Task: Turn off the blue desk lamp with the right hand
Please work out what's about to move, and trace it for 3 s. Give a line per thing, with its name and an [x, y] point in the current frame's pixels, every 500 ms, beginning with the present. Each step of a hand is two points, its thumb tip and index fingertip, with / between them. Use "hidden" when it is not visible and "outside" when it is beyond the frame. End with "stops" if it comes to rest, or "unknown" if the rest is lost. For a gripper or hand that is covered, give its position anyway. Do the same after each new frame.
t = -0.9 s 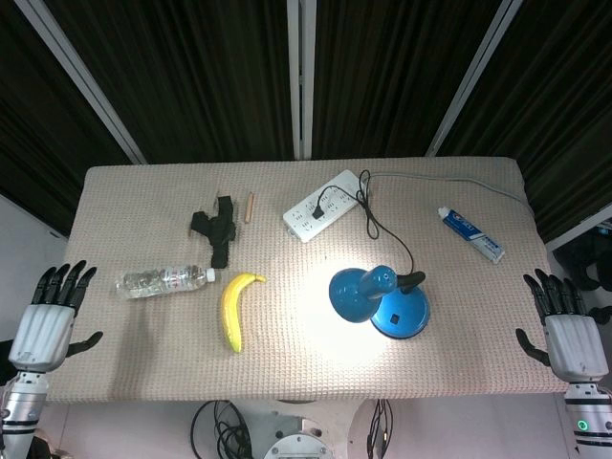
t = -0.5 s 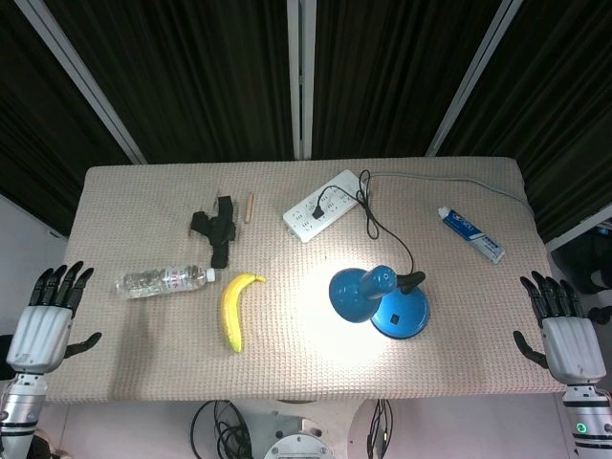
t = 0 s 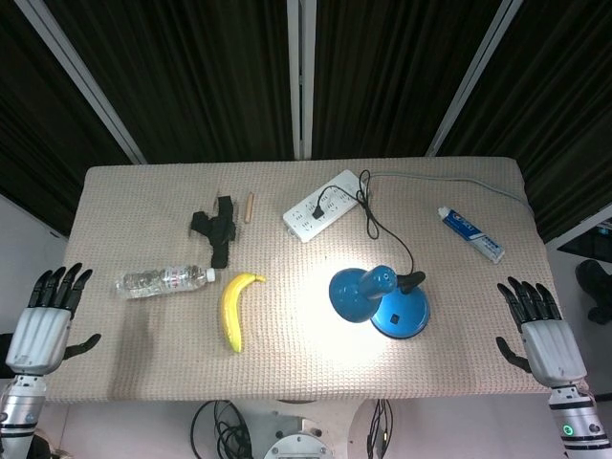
right robot hand: [498, 339]/[499, 285] [462, 359]/[447, 304] [432, 362]/[411, 311] [418, 351]/[394, 316] [420, 352]/[394, 317] [428, 349]/[404, 312] [460, 331]/[448, 286]

